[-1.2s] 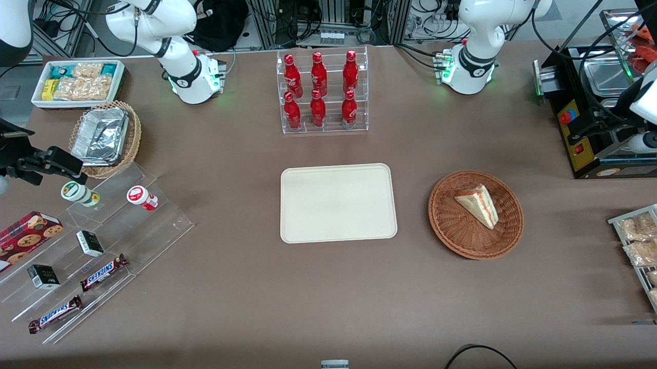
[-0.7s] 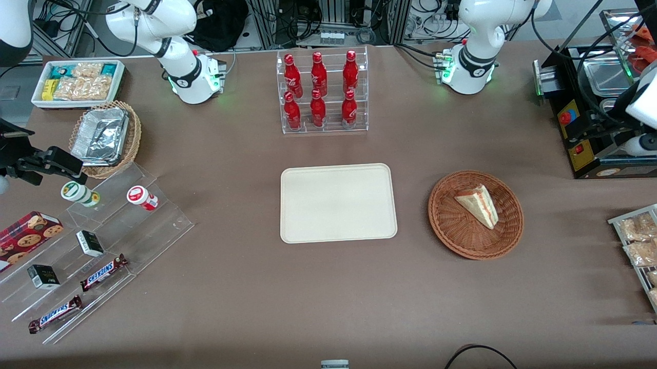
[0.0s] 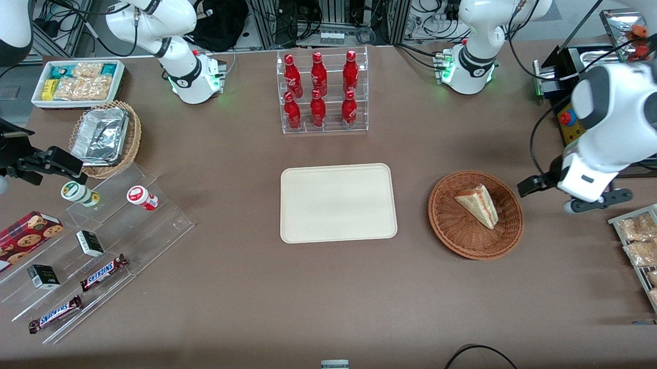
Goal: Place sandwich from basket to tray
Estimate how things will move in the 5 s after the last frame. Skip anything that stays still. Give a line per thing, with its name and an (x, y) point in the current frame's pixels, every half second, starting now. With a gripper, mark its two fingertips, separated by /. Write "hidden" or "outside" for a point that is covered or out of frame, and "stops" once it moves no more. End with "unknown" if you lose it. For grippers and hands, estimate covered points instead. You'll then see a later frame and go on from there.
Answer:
triangular sandwich: (478, 205) (478, 205) (478, 205) (478, 205) (478, 205) (481, 203) (447, 200) (387, 197) (372, 196) (356, 195) (341, 195)
gripper: (521, 194)/(553, 186) (488, 199)/(510, 182) (476, 203)/(496, 184) (471, 207)/(488, 190) (474, 203)/(480, 197) (494, 194)/(497, 191) (438, 188)/(442, 186) (382, 183)/(386, 182) (340, 181)/(344, 180) (338, 183)/(342, 182) (326, 186)/(349, 183)

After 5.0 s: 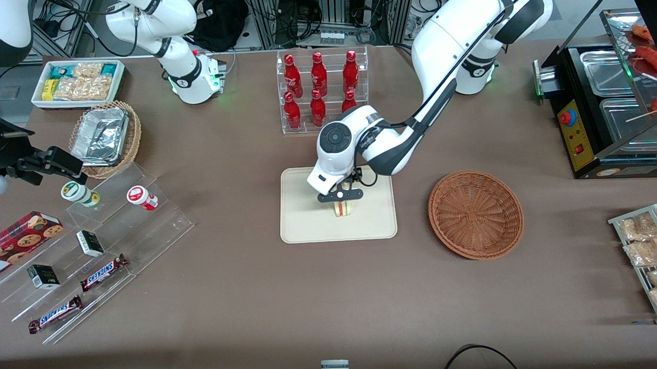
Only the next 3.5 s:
gripper: (326, 186)/(349, 183) (342, 180)/(373, 173) (417, 168)/(451, 154) (485, 149)/(524, 137) (531, 137)/(573, 130) (535, 137)/(578, 131) (534, 133)/(578, 131) (545, 133)/(590, 130)

